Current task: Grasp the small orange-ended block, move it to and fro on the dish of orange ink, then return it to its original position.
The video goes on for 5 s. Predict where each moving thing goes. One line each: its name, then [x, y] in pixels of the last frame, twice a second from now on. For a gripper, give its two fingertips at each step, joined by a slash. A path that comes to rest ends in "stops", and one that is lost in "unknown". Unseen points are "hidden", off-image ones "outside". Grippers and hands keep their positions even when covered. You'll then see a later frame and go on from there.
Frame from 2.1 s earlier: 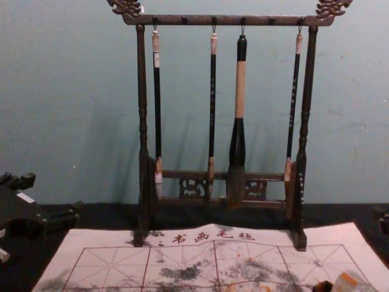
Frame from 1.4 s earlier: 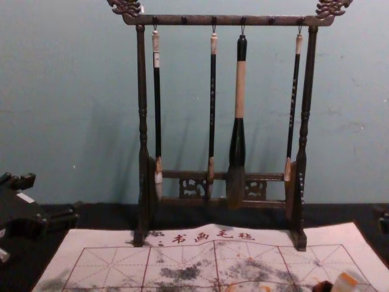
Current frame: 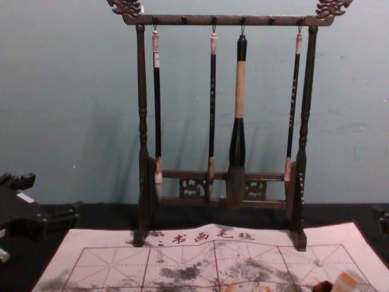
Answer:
robot's right gripper: [378, 210]/outside [381, 206]/outside [378, 203]/outside [353, 243]/[388, 207] [329, 281]/[362, 245] [328, 288]/[360, 254] outside/[361, 260] outside/[364, 263] outside/[362, 264] [339, 287]/[355, 270] [349, 281]/[353, 277]

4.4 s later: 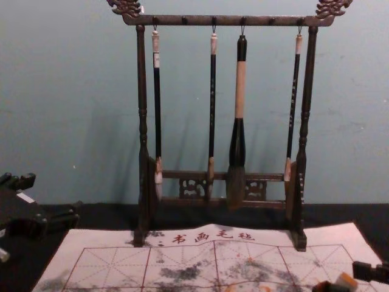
small orange-ended block: [343, 285] [343, 285] [343, 285] [343, 283] [342, 273] [337, 242] [296, 243] [253, 269] [237, 283] [232, 284] [228, 283]
robot's right gripper: [337, 289]/[357, 268] [348, 282]/[353, 276] [349, 281]/[353, 277] [350, 279]/[354, 275] [353, 259]/[357, 255] [358, 217]/[361, 214] [304, 219]/[307, 215] [254, 260]/[257, 254] [239, 276]/[242, 270] [229, 290]/[232, 283] [225, 291]/[228, 285]

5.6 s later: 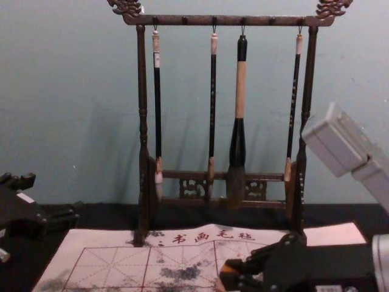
small orange-ended block: [224, 281] [244, 280] [254, 285] [245, 285] [236, 286] [227, 287] [236, 281] [246, 284] [243, 291] [230, 289] [226, 286]
robot's right gripper: [227, 276]/[230, 270] [248, 271]/[251, 265] [255, 284]/[258, 278] outside outside [226, 288]/[229, 281] [239, 275]/[241, 269] [250, 283]/[252, 277] outside outside [225, 290]/[227, 283]

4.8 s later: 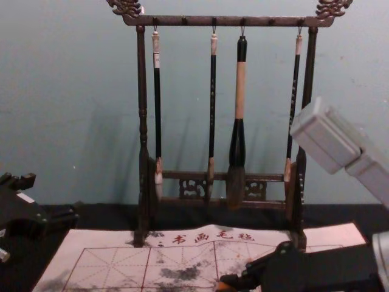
small orange-ended block: [222, 288] [233, 283] [252, 283] hidden hidden [236, 287] [245, 283] [261, 285] [254, 288] [249, 286] [253, 280]
robot's right gripper: outside/[225, 288] [235, 281]/[237, 275] [254, 282]/[256, 276] outside/[254, 291] outside [235, 288]/[238, 282] [247, 281]/[250, 275] [262, 287]/[264, 281] outside/[256, 286] [250, 289]/[252, 282] [257, 272]/[259, 265]

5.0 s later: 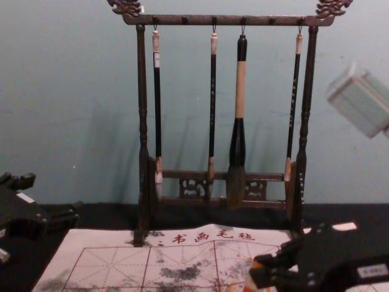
small orange-ended block: [253, 280] [290, 261] [322, 255] [342, 260] [344, 267] [342, 274] [339, 280] [337, 283] stops
robot's right gripper: [257, 272]/[259, 265] [294, 240]/[297, 234] [333, 234]/[336, 229] [353, 242]/[355, 237] [353, 250]/[356, 245] [349, 259]/[352, 254] [345, 270]/[347, 265] [341, 278]/[343, 273] [340, 283]/[342, 278] stops

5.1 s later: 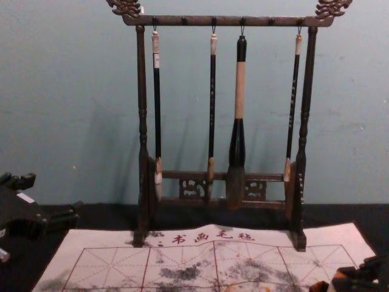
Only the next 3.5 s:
robot's right gripper: [339, 284]/[342, 279] outside/[343, 271] outside/[349, 262] outside/[348, 259] [340, 206]/[382, 178] [383, 242]/outside [384, 256]/outside [384, 255]/outside

